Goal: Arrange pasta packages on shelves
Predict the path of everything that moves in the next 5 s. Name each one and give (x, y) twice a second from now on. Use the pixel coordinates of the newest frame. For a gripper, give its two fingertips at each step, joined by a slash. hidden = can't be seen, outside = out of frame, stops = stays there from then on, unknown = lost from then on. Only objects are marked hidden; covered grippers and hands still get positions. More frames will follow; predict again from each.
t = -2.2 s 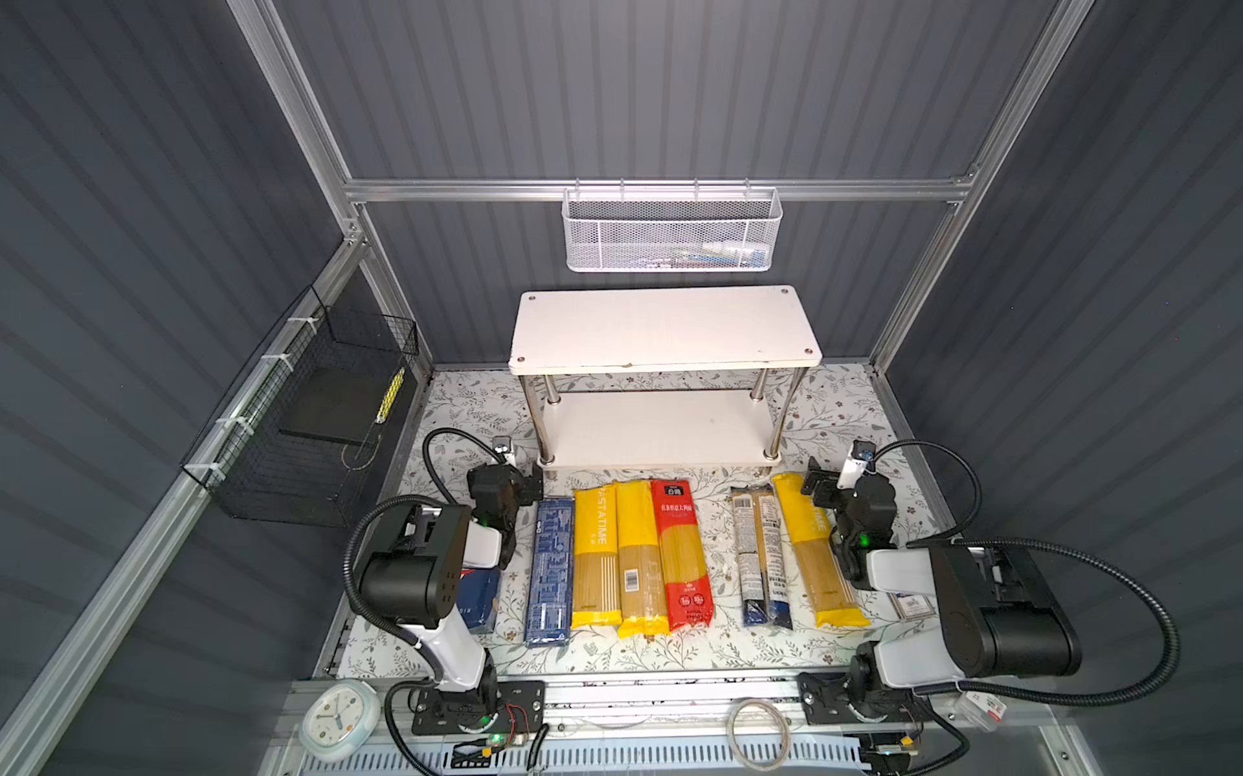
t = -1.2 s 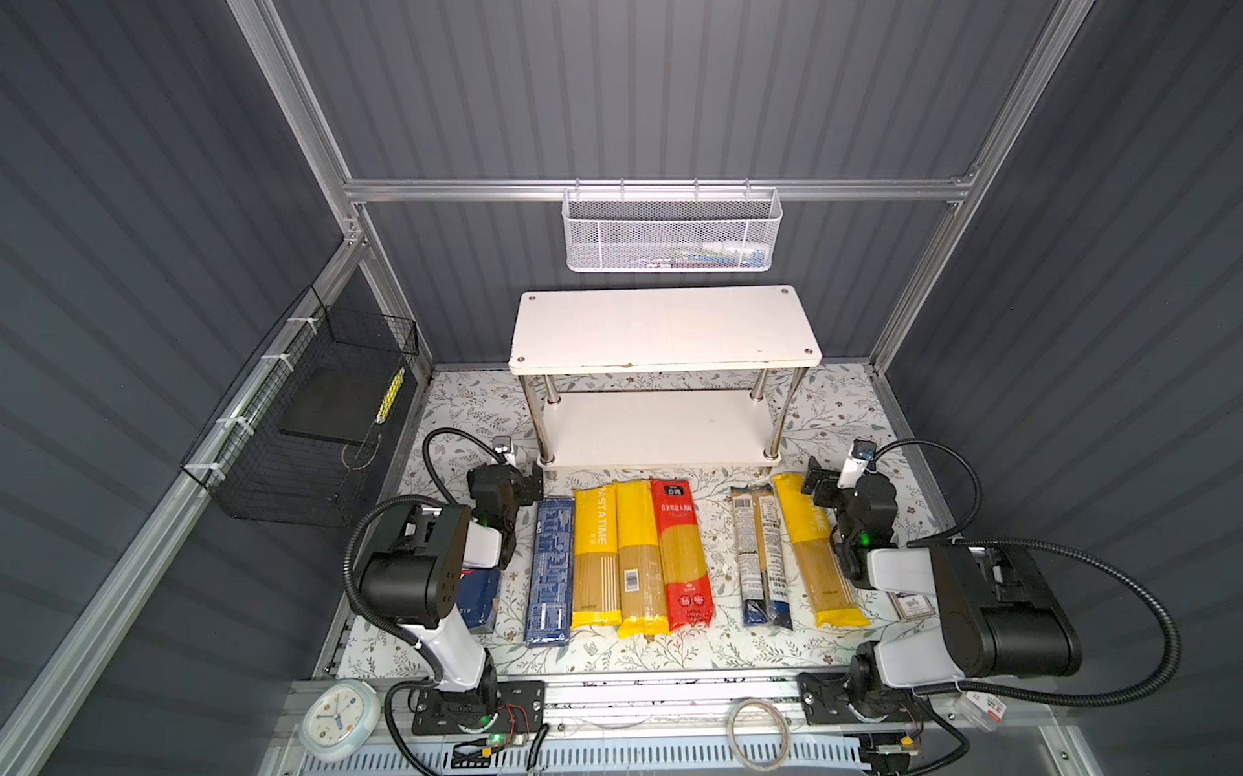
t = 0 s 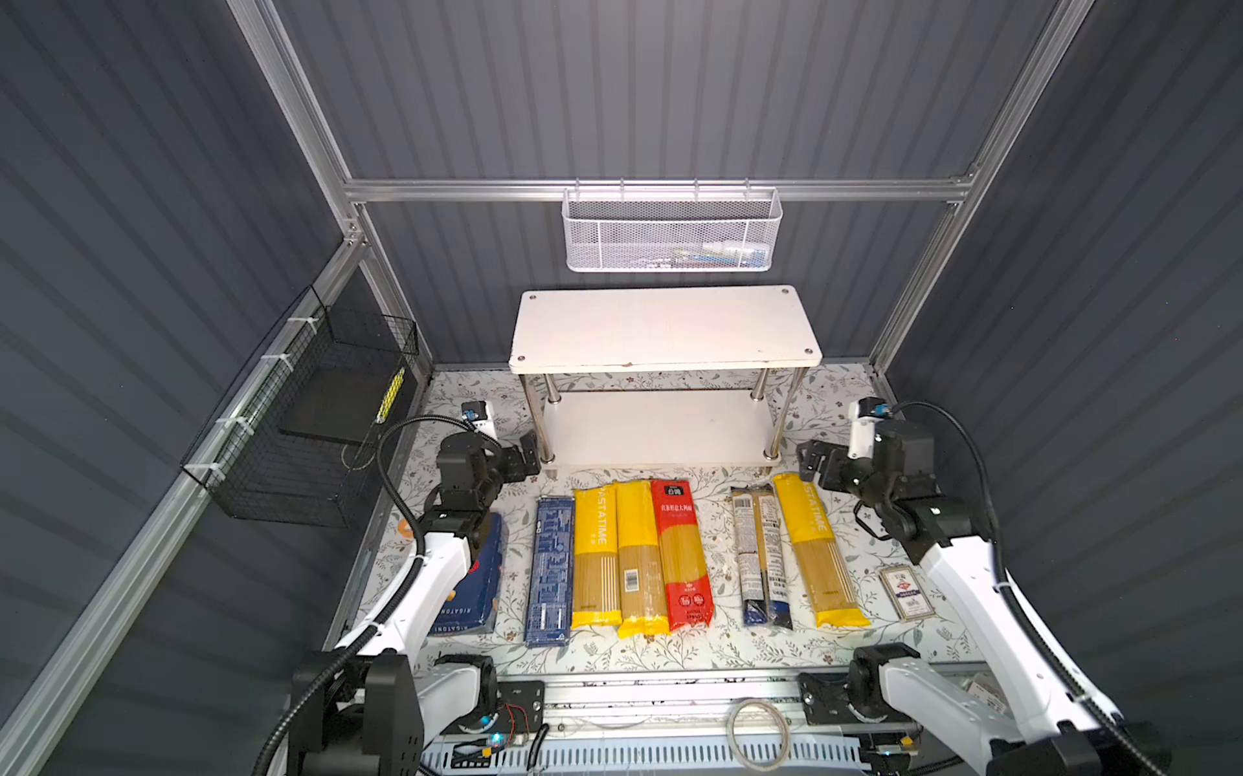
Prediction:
left gripper: (534, 436)/(536, 468) (541, 461)/(540, 494) (545, 477)/(543, 510) stops
right gripper: (800, 446)/(802, 475) (789, 481)/(791, 511) (788, 494)/(789, 526) (788, 497)/(788, 529) (785, 504)/(785, 534) (786, 509)/(785, 538) (788, 512)/(785, 541) stops

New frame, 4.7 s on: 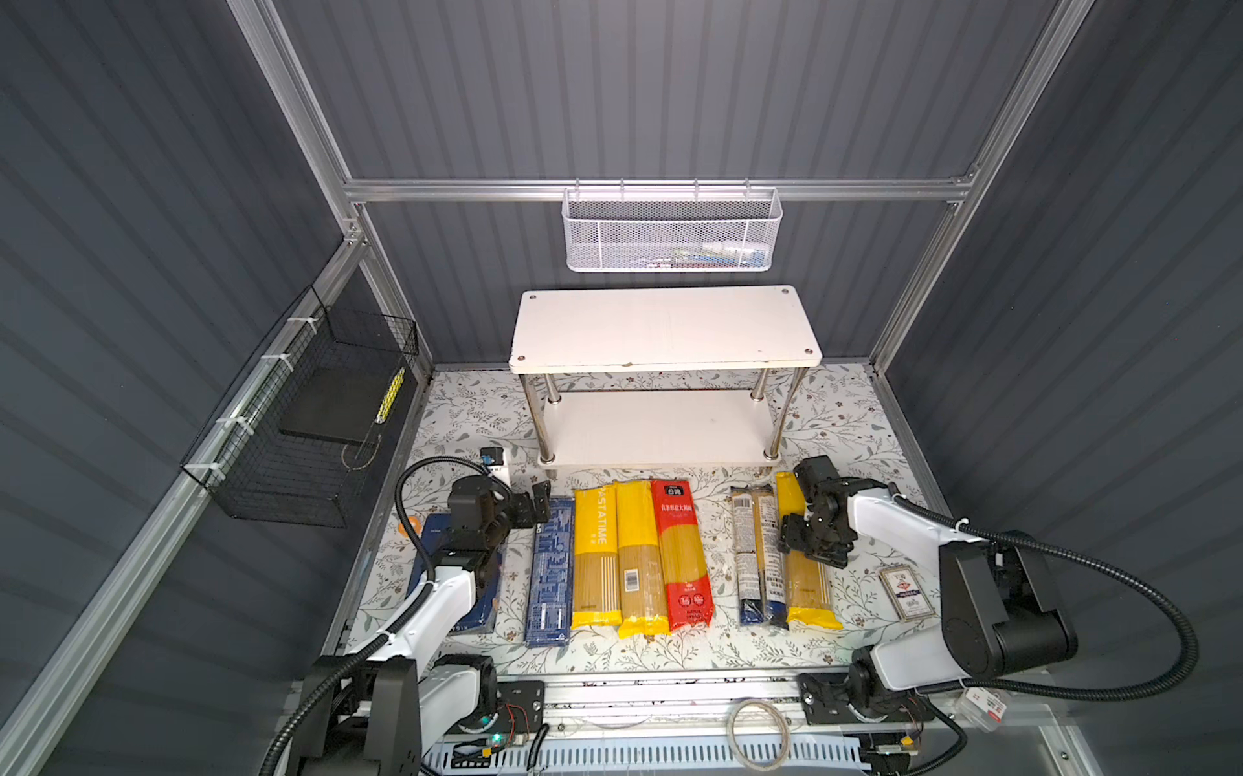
yellow spaghetti bag: (804, 551) (802, 551) (802, 551) (805, 553) (815, 547) (828, 522) (831, 472) (831, 416) (831, 361) (817, 340) (802, 328)
right gripper: (785, 520)/(783, 549) (792, 520)/(787, 551) (794, 522)/(789, 551) (799, 522)/(793, 551) (811, 519)/(804, 546) (826, 499)/(815, 525) (829, 456)/(817, 478) (828, 407)/(816, 425) (827, 358)/(816, 372) (812, 337)/(801, 351) (798, 325)/(787, 339)

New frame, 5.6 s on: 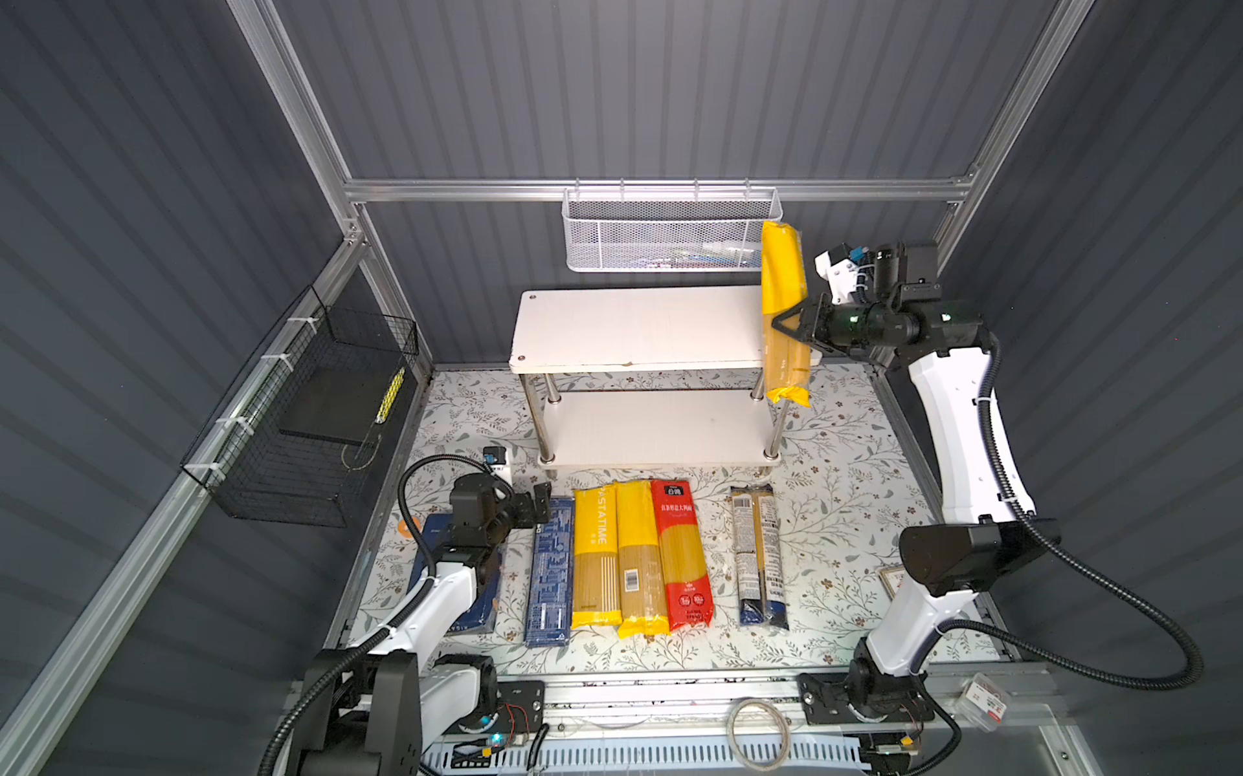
right gripper: (781, 310)/(771, 324) (779, 305)/(781, 324) (779, 291)/(798, 320) (697, 303)/(718, 334) (677, 291)/(691, 319) (673, 292)/(683, 319) (681, 287)/(689, 313) (678, 337)/(694, 366) (670, 423)/(699, 458) (666, 493)/(707, 533) (715, 526)/(728, 559)

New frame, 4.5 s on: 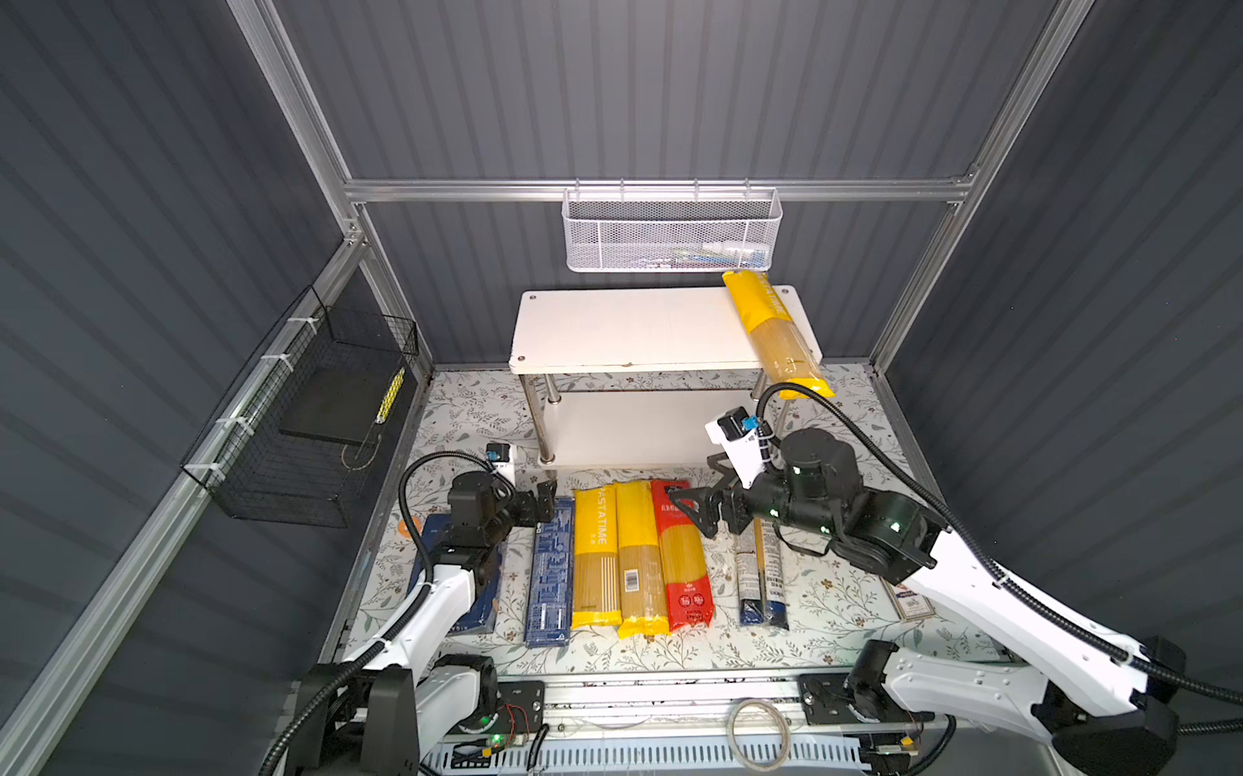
right gripper: (666, 493)/(707, 533) (715, 526)/(728, 559) (744, 537)/(748, 570) (744, 549)/(744, 583) (737, 551)/(736, 585) (731, 543)/(731, 576) (727, 535)/(728, 567) (728, 533)/(728, 565) (733, 535)/(733, 565) stops

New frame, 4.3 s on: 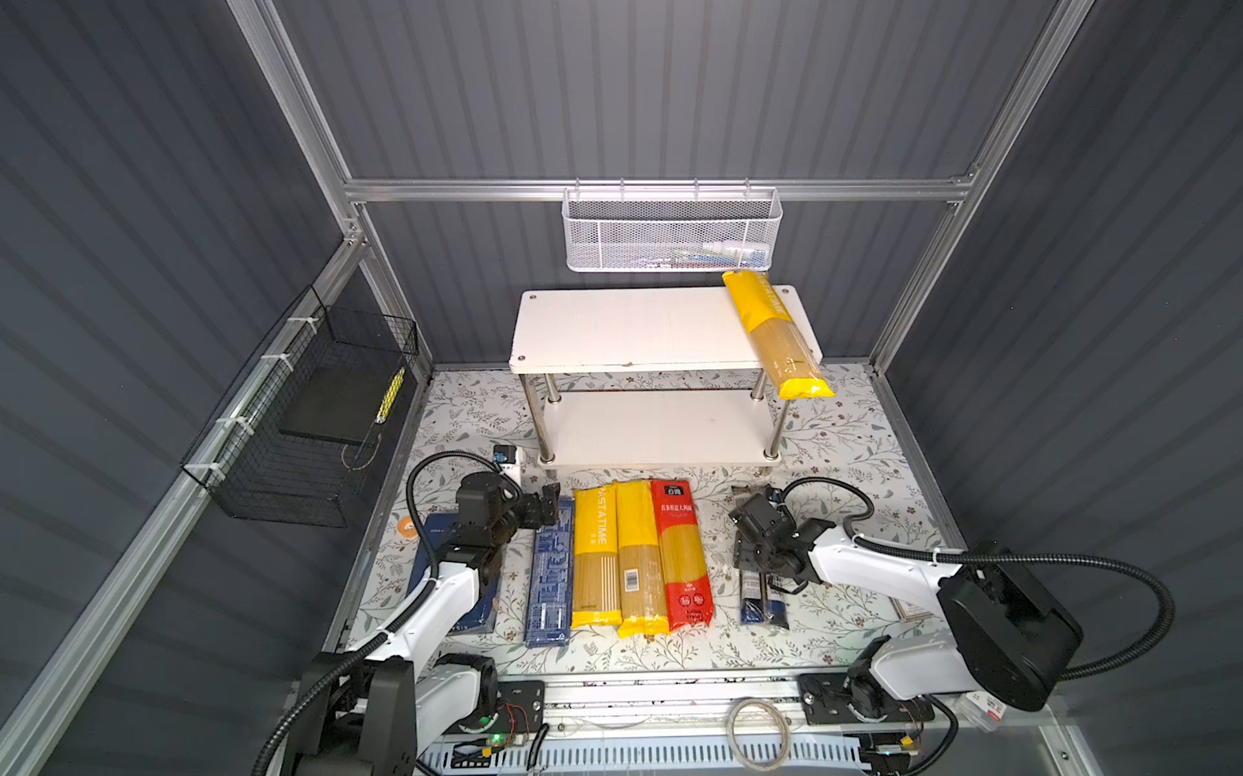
clear and navy spaghetti bag: (759, 557) (759, 558) (758, 559) (757, 563) (762, 569) (748, 555) (728, 539) (719, 506) (711, 464) (719, 400) (717, 361)
right gripper: (738, 537)/(738, 566) (740, 539)/(740, 569) (742, 541)/(742, 571) (746, 545)/(746, 574) (754, 552)/(752, 577) (735, 544)/(740, 561) (715, 530)/(721, 544) (704, 498)/(710, 511) (695, 456)/(701, 468) (705, 396)/(711, 407) (701, 355)/(707, 367)

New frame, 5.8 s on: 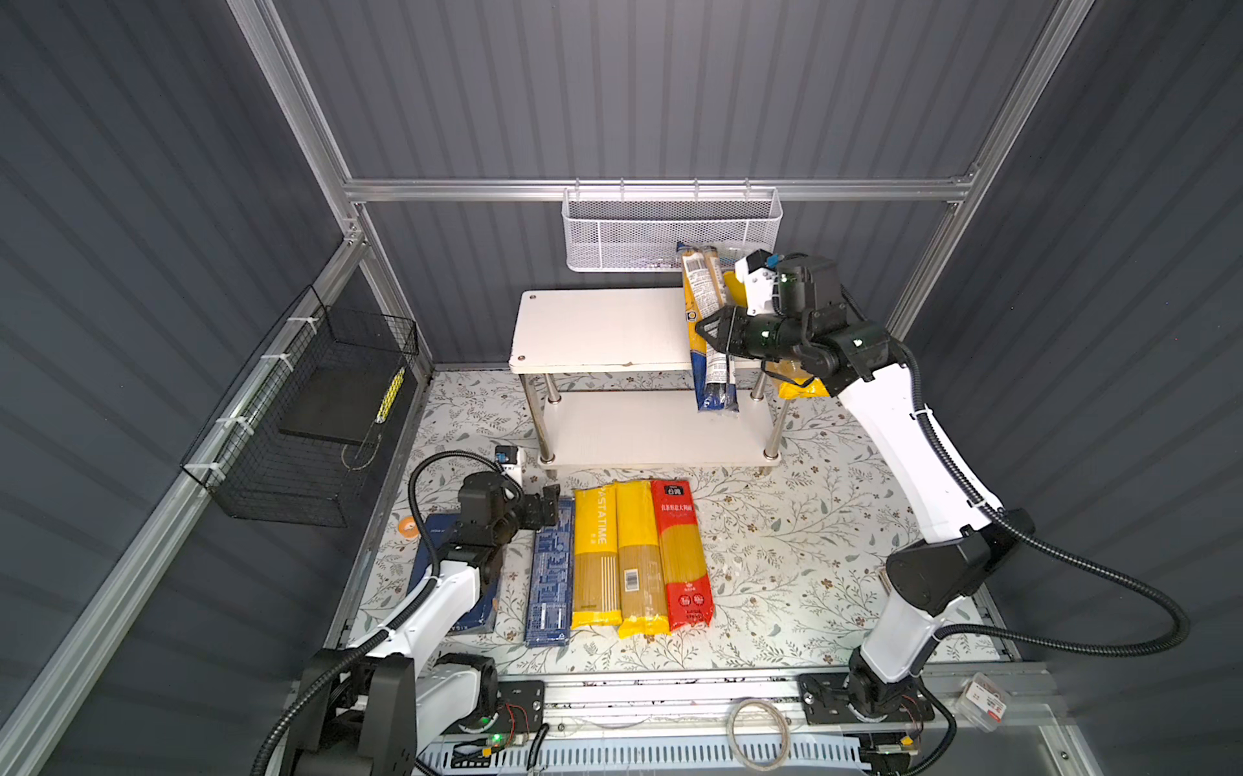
clear and navy spaghetti bag: (711, 328) (708, 319) (704, 317) (695, 326) (691, 330) stops
left gripper: (557, 489)/(555, 522) (557, 489)/(555, 522) (557, 489)/(555, 522) (557, 489)/(555, 522) (557, 489)/(555, 522) (557, 489)/(555, 522) (557, 489)/(555, 522) (557, 489)/(555, 522) (557, 488)/(555, 521) (557, 476)/(554, 510) (555, 454)/(552, 491)
right gripper: (695, 322)/(701, 334) (695, 313)/(700, 325) (691, 308)/(698, 320) (687, 301)/(702, 323) (687, 305)/(709, 336) (691, 351)/(706, 384) (685, 364)/(701, 395) (674, 376)/(695, 407) (677, 406)/(706, 442) (691, 458)/(725, 496) (691, 497)/(726, 533)

